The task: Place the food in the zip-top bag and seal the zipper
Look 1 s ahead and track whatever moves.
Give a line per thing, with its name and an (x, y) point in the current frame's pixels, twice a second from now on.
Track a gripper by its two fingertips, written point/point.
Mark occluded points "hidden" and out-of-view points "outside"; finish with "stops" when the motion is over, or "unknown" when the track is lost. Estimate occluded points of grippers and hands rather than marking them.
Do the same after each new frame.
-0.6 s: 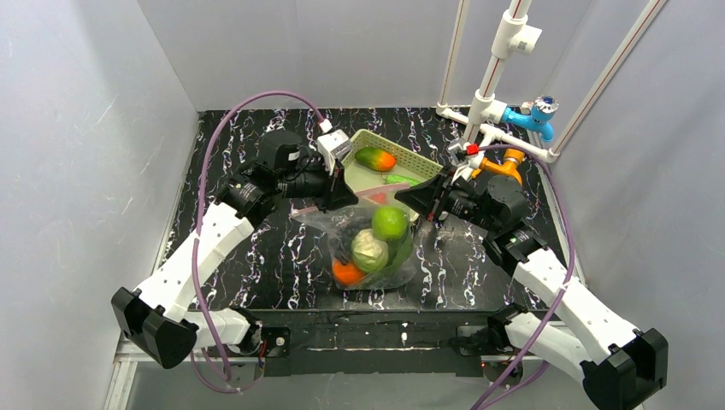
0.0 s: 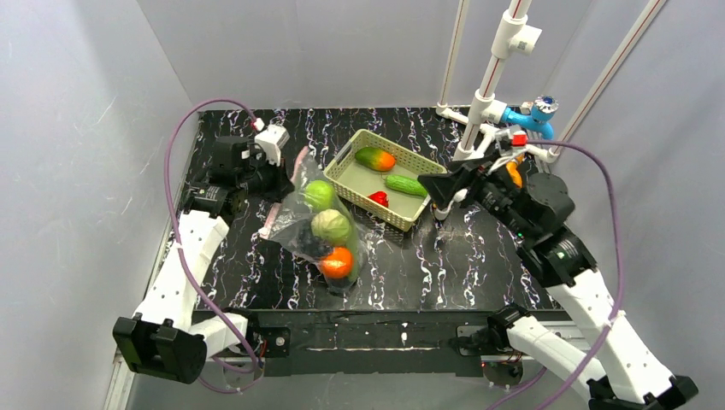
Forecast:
clear zip-top bag: (317, 224) (293, 240) (289, 241)
green apple: (318, 195) (288, 207) (279, 211)
pale green cabbage: (331, 227) (300, 230) (292, 232)
orange fruit: (336, 263) (314, 261) (308, 262)
long green gourd: (348, 240) (331, 237) (324, 237)
robot's left gripper: (295, 185)/(295, 185) (255, 190)/(284, 195) (245, 167)/(278, 172)
robot's right gripper: (419, 174)/(445, 164) (436, 202)/(464, 192) (468, 212)/(501, 204)

